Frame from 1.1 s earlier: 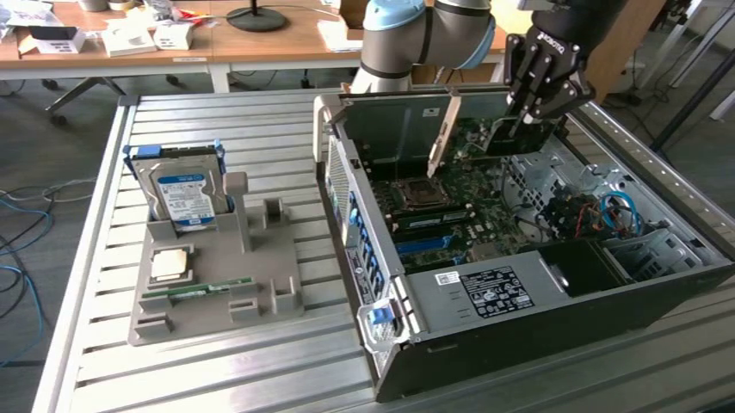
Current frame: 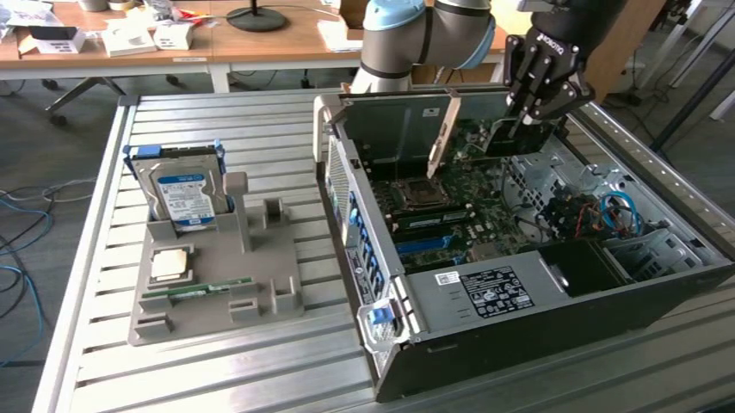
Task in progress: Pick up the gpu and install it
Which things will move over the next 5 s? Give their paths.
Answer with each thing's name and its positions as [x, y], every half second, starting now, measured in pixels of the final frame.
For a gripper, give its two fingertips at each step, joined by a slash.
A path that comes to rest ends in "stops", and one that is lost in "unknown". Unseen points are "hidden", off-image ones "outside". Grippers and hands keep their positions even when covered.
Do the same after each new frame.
graphics card with metal bracket: [491, 139] [491, 140] [490, 140] [490, 141] [489, 143] [487, 145] [486, 147] [484, 148] stops
gripper: [509, 125]/[517, 133] [509, 126]/[516, 134] [509, 126]/[516, 135] [508, 127]/[515, 135] [508, 129]/[514, 137] [506, 131]/[513, 139] [505, 133]/[512, 141] [503, 134]/[510, 142] stops

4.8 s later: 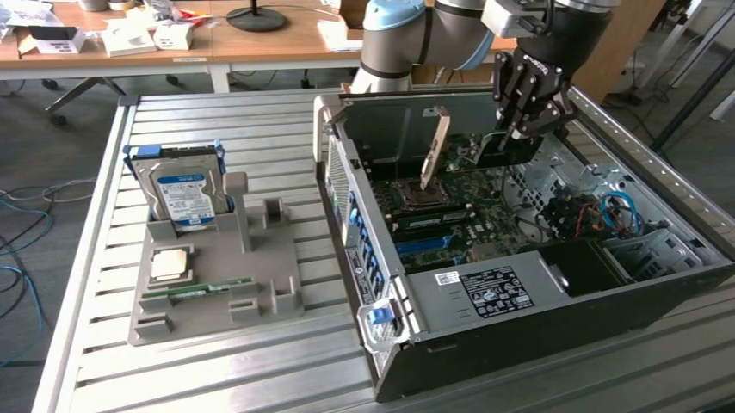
graphics card with metal bracket: [481, 153] [481, 154] [480, 155] [479, 157] [478, 160] [478, 160] [477, 162] stops
gripper: [500, 137]/[507, 146] [500, 138]/[506, 146] [499, 140]/[505, 148] [498, 142]/[504, 151] [496, 145]/[503, 153] [496, 146]/[502, 154] [496, 146]/[502, 154] [495, 148]/[501, 157] stops

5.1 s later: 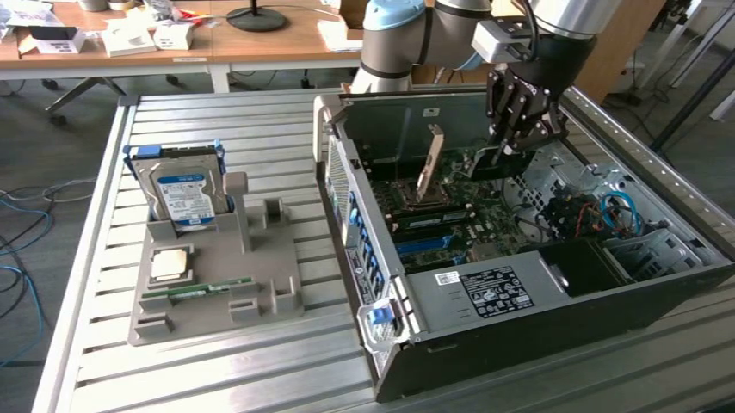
gripper: [493, 152]/[500, 160] [493, 154]/[499, 162] [492, 155]/[498, 164] [492, 155]/[498, 164] [492, 156]/[498, 164] [491, 159]/[497, 167] [489, 161]/[495, 170] [489, 163]/[495, 171] stops

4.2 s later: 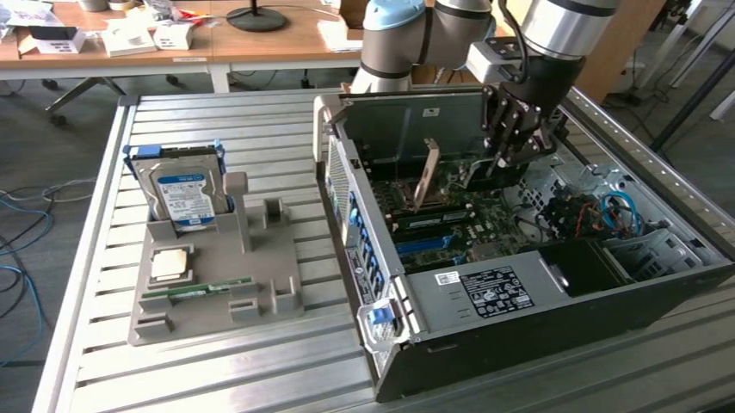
gripper: [488, 164]/[494, 172] [487, 166]/[493, 175] [487, 168]/[492, 177] [487, 169]/[492, 177] [486, 169]/[492, 177] [485, 171]/[491, 179] [485, 173]/[490, 182] stops

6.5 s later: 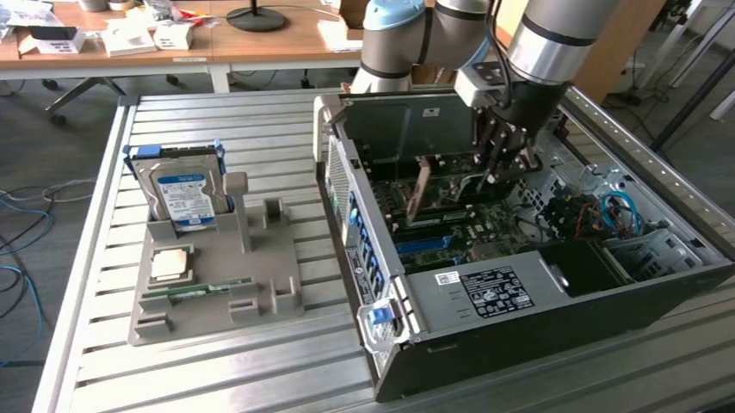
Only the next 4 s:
graphics card with metal bracket: [461, 193] [459, 193] [457, 193] [455, 194] [454, 194] [452, 194] stops

